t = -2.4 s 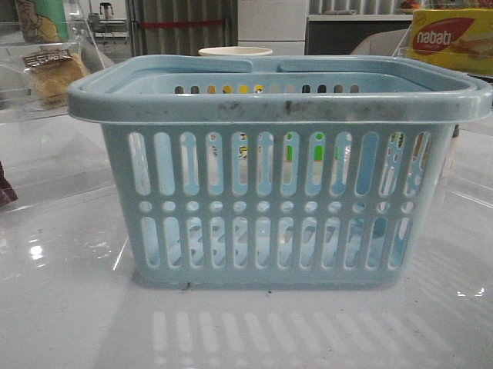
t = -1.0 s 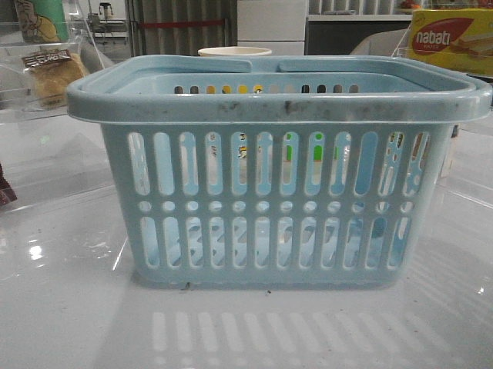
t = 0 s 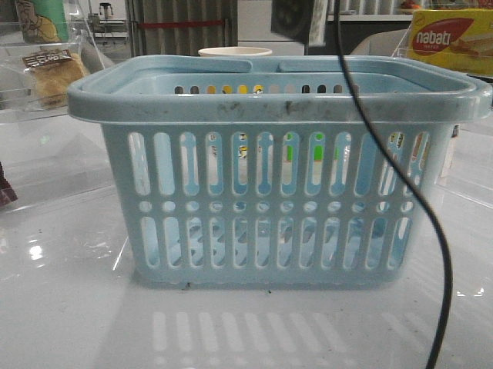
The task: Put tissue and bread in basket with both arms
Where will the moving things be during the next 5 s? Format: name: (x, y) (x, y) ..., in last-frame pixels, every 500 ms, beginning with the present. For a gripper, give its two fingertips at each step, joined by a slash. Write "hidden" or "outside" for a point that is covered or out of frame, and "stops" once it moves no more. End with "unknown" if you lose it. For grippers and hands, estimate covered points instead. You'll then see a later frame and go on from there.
black tissue pack: (299, 15) (311, 136) (320, 234) stops
left gripper: outside outside outside outside outside outside outside (37, 69)/(4, 65) (42, 72)/(13, 68) (48, 76)/(24, 72) (54, 80)/(35, 75)

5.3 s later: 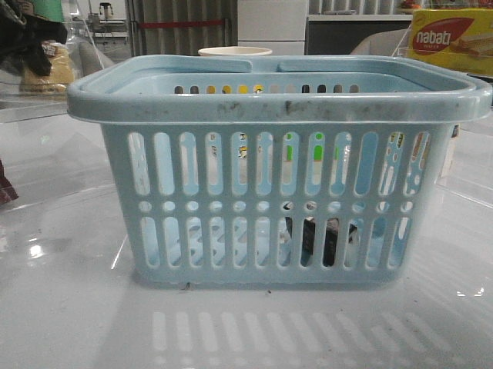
bread in clear wrapper: (46, 68) (46, 2) (185, 0) (218, 70) (237, 146) (244, 195) (245, 203) stops
left gripper: (45, 75)/(28, 70) outside outside outside (237, 149)/(230, 141) (222, 126)/(249, 127) (213, 48)/(256, 57) outside outside outside outside

